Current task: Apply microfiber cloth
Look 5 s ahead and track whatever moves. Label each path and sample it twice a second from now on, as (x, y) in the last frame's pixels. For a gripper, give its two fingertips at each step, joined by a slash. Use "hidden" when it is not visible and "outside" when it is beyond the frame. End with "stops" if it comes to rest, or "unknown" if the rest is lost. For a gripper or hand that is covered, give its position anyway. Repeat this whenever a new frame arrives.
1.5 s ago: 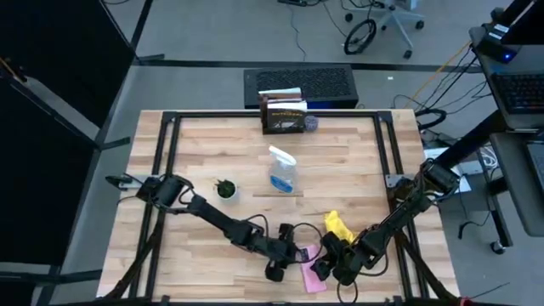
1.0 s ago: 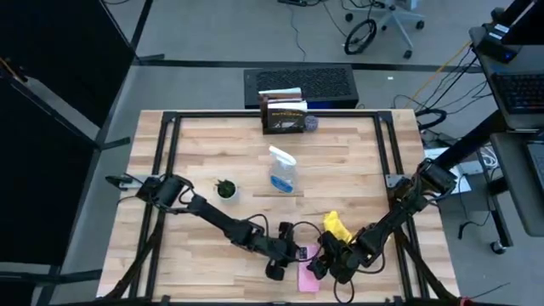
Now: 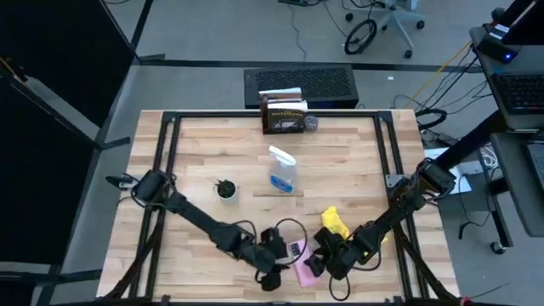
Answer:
smartphone with pink back: (303, 263) (304, 263) (305, 264) (306, 264) (304, 260) hidden hidden (292, 257) stops
left gripper: (290, 267)/(291, 258) (293, 265)/(294, 255) (295, 264)/(297, 252) (298, 266)/(299, 252) (279, 266)/(277, 251) (268, 256)/(266, 243) (267, 253)/(264, 240) (267, 252)/(264, 240) (267, 252)/(264, 240) (279, 266)/(278, 250) (279, 265)/(278, 250)
right gripper: (304, 263)/(314, 252) (303, 263)/(313, 252) (302, 264)/(312, 252) (302, 265)/(312, 253) (303, 263)/(306, 254) (285, 262)/(285, 251) (277, 264)/(277, 250) (274, 266)/(273, 250) (293, 270)/(293, 255) (330, 253)/(327, 238) (327, 251)/(326, 241)

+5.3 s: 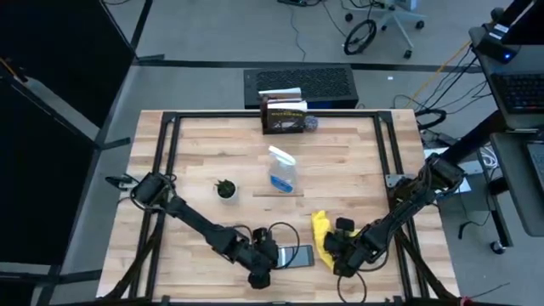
yellow microfiber cloth: (337, 241) (324, 244) (311, 247) (298, 249) (298, 248) (298, 247) (310, 246) (294, 250) (296, 247) (303, 243) (282, 252)
left gripper: (280, 264)/(279, 251) (281, 264)/(280, 251) (281, 264)/(281, 251) (282, 263)/(281, 251) (282, 263)/(281, 251) (282, 263)/(281, 251) (282, 263)/(281, 251) (282, 263)/(281, 251) (281, 265)/(279, 251) (280, 268)/(278, 252) (272, 273)/(272, 259)
right gripper: (325, 249)/(325, 243) (315, 251)/(315, 246) (304, 254)/(304, 248) (294, 256)/(294, 251) (295, 254)/(295, 249) (296, 253)/(296, 248) (308, 253)/(308, 248) (289, 253)/(289, 248) (293, 250)/(294, 246) (302, 247)/(303, 242) (280, 254)/(281, 250)

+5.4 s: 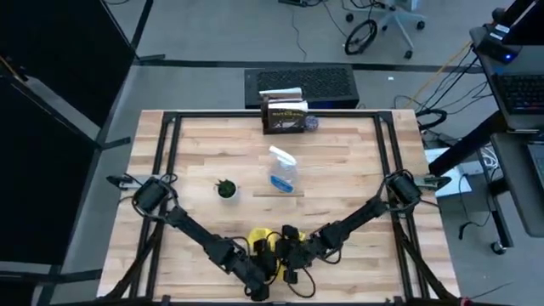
yellow microfiber cloth: (275, 252) (286, 254) (297, 259) (308, 263) (315, 266) (306, 261) (335, 257) (339, 254) (344, 251) stops
left gripper: (275, 271)/(277, 258) (278, 272)/(280, 258) (278, 272)/(280, 258) (279, 271)/(281, 258) (279, 271)/(282, 258) (280, 271)/(282, 258) (276, 269)/(280, 254) (274, 273)/(276, 259) (271, 278)/(273, 263) (277, 272)/(278, 260) (288, 259)/(288, 251)
right gripper: (275, 253)/(275, 248) (288, 255)/(289, 250) (298, 260)/(299, 255) (308, 265)/(309, 260) (314, 267)/(315, 262) (305, 262)/(306, 257) (333, 261)/(334, 256) (328, 269)/(328, 260) (322, 277)/(321, 264) (312, 278)/(312, 265) (299, 275)/(301, 263)

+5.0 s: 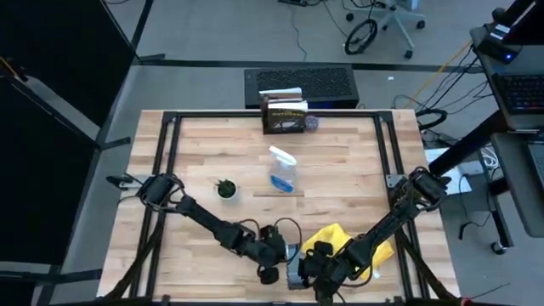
smartphone with pink back: (298, 267) (297, 267) (292, 263) (283, 256) (283, 254) (284, 254) (286, 253) (286, 253) (291, 253) (292, 253) (288, 252)
yellow microfiber cloth: (346, 250) (346, 250) (349, 250) (350, 250) (350, 250) (350, 250) (349, 252) (327, 258) (334, 260) (335, 262) (330, 263)
left gripper: (288, 259)/(288, 251) (287, 250)/(285, 239) (289, 247)/(288, 237) (293, 240)/(292, 233) (272, 272)/(268, 257) (275, 269)/(270, 255) (275, 269)/(270, 255) (275, 269)/(270, 255) (275, 267)/(271, 252) (276, 266)/(273, 251) (279, 264)/(275, 250)
right gripper: (299, 275)/(301, 263) (299, 272)/(300, 260) (296, 270)/(297, 259) (289, 262)/(291, 250) (317, 253)/(316, 241) (317, 256)/(315, 241) (315, 252)/(315, 247) (289, 251)/(289, 246) (295, 251)/(295, 246) (295, 250)/(295, 245) (288, 247)/(288, 241)

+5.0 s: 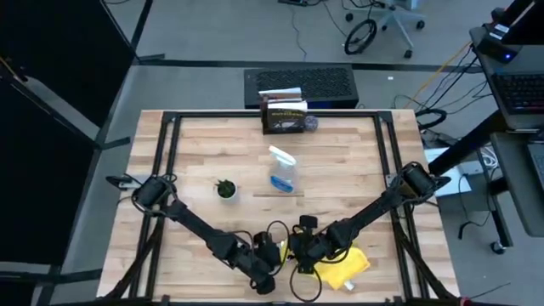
yellow microfiber cloth: (330, 263) (336, 264) (342, 265) (347, 261) (351, 252) (353, 245) stops
left gripper: (279, 264)/(275, 250) (280, 262)/(276, 248) (281, 260)/(277, 247) (281, 259)/(277, 245) (279, 258)/(276, 245) (277, 258)/(274, 244) (275, 258)/(273, 243) (273, 257)/(270, 243) (279, 236)/(277, 227) (279, 219)/(278, 213) (270, 209)/(269, 204)
right gripper: (288, 247)/(288, 241) (293, 246)/(293, 241) (297, 245)/(297, 240) (304, 241)/(304, 236) (313, 232)/(314, 228) (317, 230)/(319, 225) (303, 256)/(303, 243) (300, 263)/(299, 249) (310, 232)/(310, 225) (319, 210)/(319, 207) (327, 200)/(327, 198)

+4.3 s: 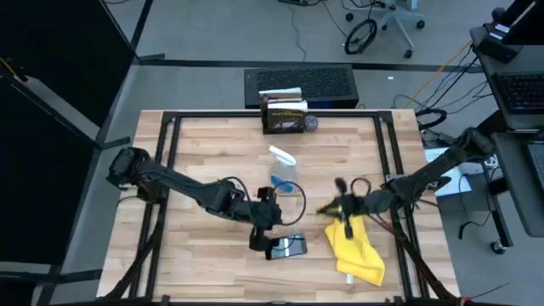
left gripper: (283, 224)/(281, 217) (274, 213)/(273, 208) (265, 203)/(264, 199) (256, 192)/(255, 190) (243, 191)/(242, 188) (230, 189)/(229, 187) (217, 188)/(217, 186) stops
right gripper: (316, 213)/(316, 211) (324, 204)/(324, 202) (331, 195)/(331, 193) (338, 185)/(338, 184) stops

